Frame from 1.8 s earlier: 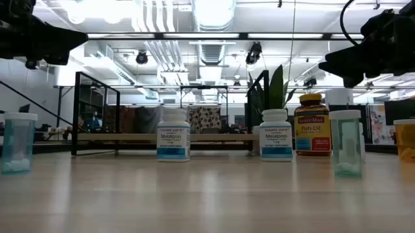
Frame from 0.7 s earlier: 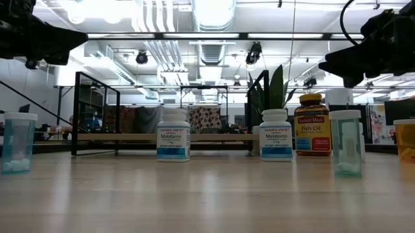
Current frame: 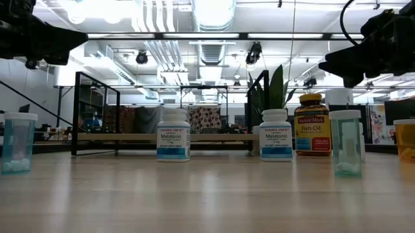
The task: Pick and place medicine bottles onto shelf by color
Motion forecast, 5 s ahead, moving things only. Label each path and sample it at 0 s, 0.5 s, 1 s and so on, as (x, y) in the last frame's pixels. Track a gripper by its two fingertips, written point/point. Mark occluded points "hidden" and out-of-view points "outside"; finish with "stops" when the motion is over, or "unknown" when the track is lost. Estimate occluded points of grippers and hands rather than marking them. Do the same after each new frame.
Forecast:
robot's left gripper: (87, 45)/(87, 45) (87, 45)/(87, 45) (87, 38)/(87, 38) outside outside outside outside outside (206, 29)/(207, 28) (189, 76)/(190, 73) (183, 105)/(181, 106)
robot's right gripper: (328, 65)/(322, 70) (328, 65)/(322, 70) (328, 63)/(322, 70) (325, 40)/(319, 52) (325, 39)/(319, 51) (325, 41)/(319, 47) (328, 19)/(322, 27) (328, 17)/(322, 25) (328, 18)/(322, 25) (328, 18)/(322, 25) (328, 22)/(322, 28)

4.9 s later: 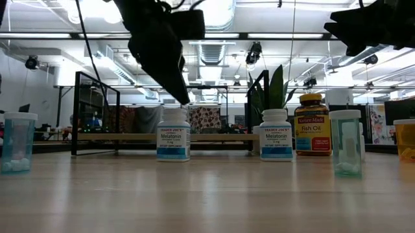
white melatonin bottle: (174, 135) (174, 135) (176, 131) (178, 105) (169, 79) (149, 100) (142, 115) (140, 118) stops
robot's left gripper: (185, 102)/(183, 103) (175, 114)/(172, 116) (174, 115)/(171, 116) (182, 80)/(179, 79) (165, 63)/(164, 63) (149, 88)/(149, 89) (143, 103)/(142, 105) (143, 103)/(141, 105) (140, 105)/(138, 109) (138, 105)/(135, 109) (146, 89)/(143, 92)
robot's right gripper: (328, 22)/(322, 28) (327, 23)/(322, 29) (327, 24)/(322, 30) (327, 26)/(321, 32) (327, 28)/(321, 34) stops

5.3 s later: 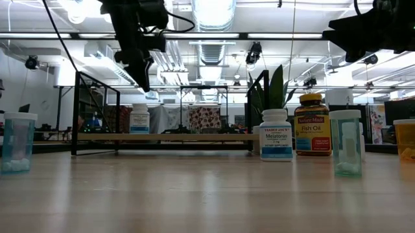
robot's left gripper: (146, 90)/(146, 90) (133, 108)/(133, 108) (131, 107)/(131, 107) (145, 94)/(145, 94) (141, 102)/(141, 102) (132, 106)/(132, 106) (142, 95)/(142, 95) (143, 98)/(143, 98) (139, 103)/(139, 103) (137, 104)/(137, 104) (132, 103)/(132, 103)

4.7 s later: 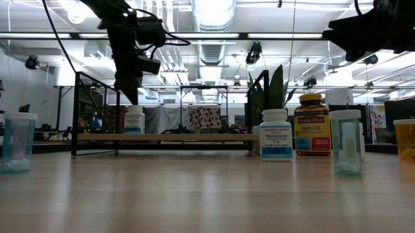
robot's left gripper: (134, 103)/(134, 103) (132, 103)/(132, 103) (154, 79)/(154, 79) (116, 60)/(116, 60) (34, 94)/(42, 97) (13, 114)/(24, 120) (11, 111)/(19, 117) (24, 125)/(17, 134) (18, 136)/(3, 146) outside (12, 110)/(10, 114)

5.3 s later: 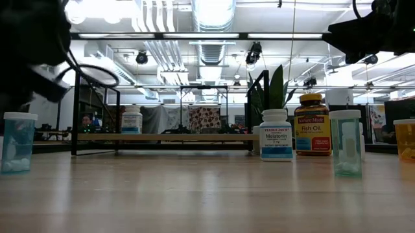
pink pill bottle: hidden hidden (27, 138) (129, 83) (165, 84) (164, 105) (161, 120) stops
robot's left gripper: (1, 132)/outside outside (7, 145)/(4, 147) (143, 76)/(144, 76) (163, 82)/(166, 82) (160, 106)/(164, 106) (158, 115)/(162, 115) (158, 117)/(163, 117) (157, 116)/(168, 117) (153, 96)/(164, 96) (169, 37)/(177, 34)
robot's right gripper: (326, 35)/(321, 41) (326, 35)/(320, 41) (326, 35)/(320, 41) (326, 35)/(320, 41) (326, 35)/(320, 41) (326, 35)/(320, 41) (326, 36)/(320, 41) (326, 36)/(320, 41) (326, 36)/(320, 41) (326, 36)/(320, 41) (339, 10)/(327, 19)

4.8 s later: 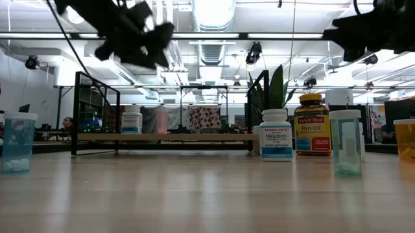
white melatonin bottle: (276, 135) (276, 135) (276, 135) (276, 135) (276, 135) (276, 135) (276, 135) (276, 135) (274, 120) (240, 76) (207, 71)
robot's left gripper: (156, 64)/(166, 63) outside outside outside outside outside outside outside outside outside outside
robot's right gripper: (331, 29)/(323, 35) outside/(318, 1) outside outside (287, 45)/(279, 57) (279, 91)/(273, 94) (277, 116)/(272, 112) (276, 124)/(273, 120) (277, 109)/(273, 110) (244, 55)/(241, 60) (210, 49)/(210, 51)

